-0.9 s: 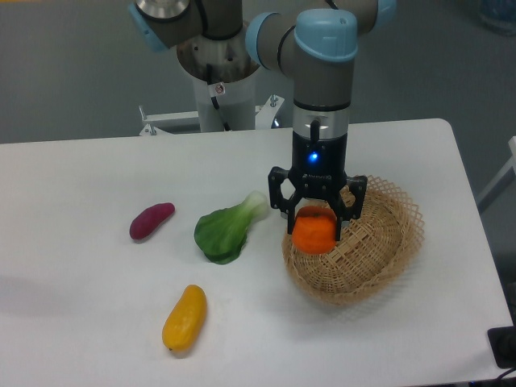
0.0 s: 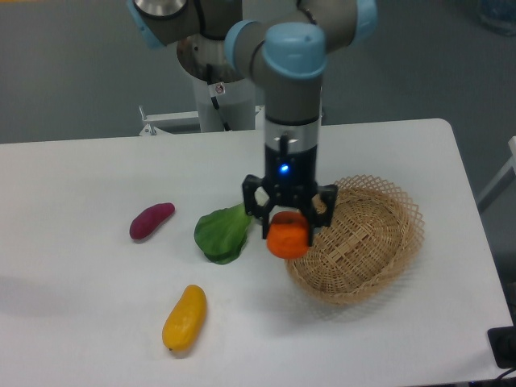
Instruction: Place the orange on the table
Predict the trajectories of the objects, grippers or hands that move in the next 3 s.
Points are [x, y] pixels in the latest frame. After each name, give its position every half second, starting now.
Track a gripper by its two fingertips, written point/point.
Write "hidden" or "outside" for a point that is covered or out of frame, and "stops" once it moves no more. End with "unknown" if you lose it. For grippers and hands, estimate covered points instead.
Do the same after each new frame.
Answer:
orange: [288, 235] [214, 258] [152, 268] [140, 268] [137, 271] stops
gripper: [309, 243]/[268, 236] [238, 262]/[200, 258] [174, 274]/[141, 267] [153, 273]/[123, 264] [152, 276]/[122, 266] [156, 279]/[118, 266] [159, 280]/[119, 268]

